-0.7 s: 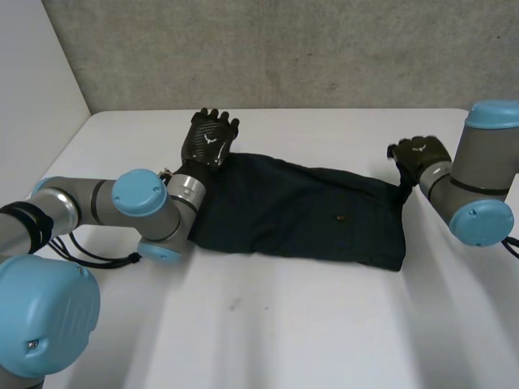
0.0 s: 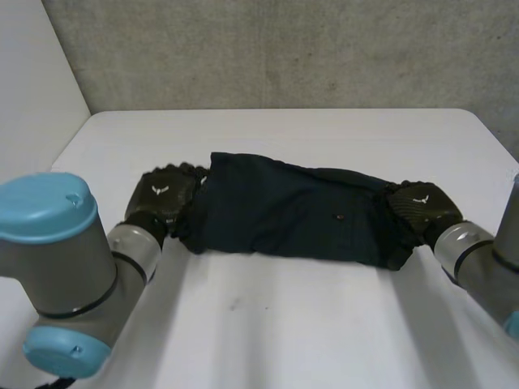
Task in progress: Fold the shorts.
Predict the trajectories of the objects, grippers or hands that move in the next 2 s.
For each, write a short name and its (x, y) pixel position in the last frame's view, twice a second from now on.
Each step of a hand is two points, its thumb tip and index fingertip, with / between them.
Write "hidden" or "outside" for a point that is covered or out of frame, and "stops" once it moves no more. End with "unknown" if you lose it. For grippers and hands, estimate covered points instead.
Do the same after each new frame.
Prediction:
dark shorts: (295, 211) (305, 218) (332, 237) (319, 244) (309, 250)
left robot hand: (196, 250)/(204, 170) (201, 254)/(204, 177) (200, 254)/(206, 177) (237, 265)/(239, 194) (266, 274)/(266, 207)
right robot hand: (392, 266)/(379, 197) (385, 246)/(371, 209) (379, 212)/(354, 180) (366, 239)/(352, 191) (356, 261)/(350, 199)

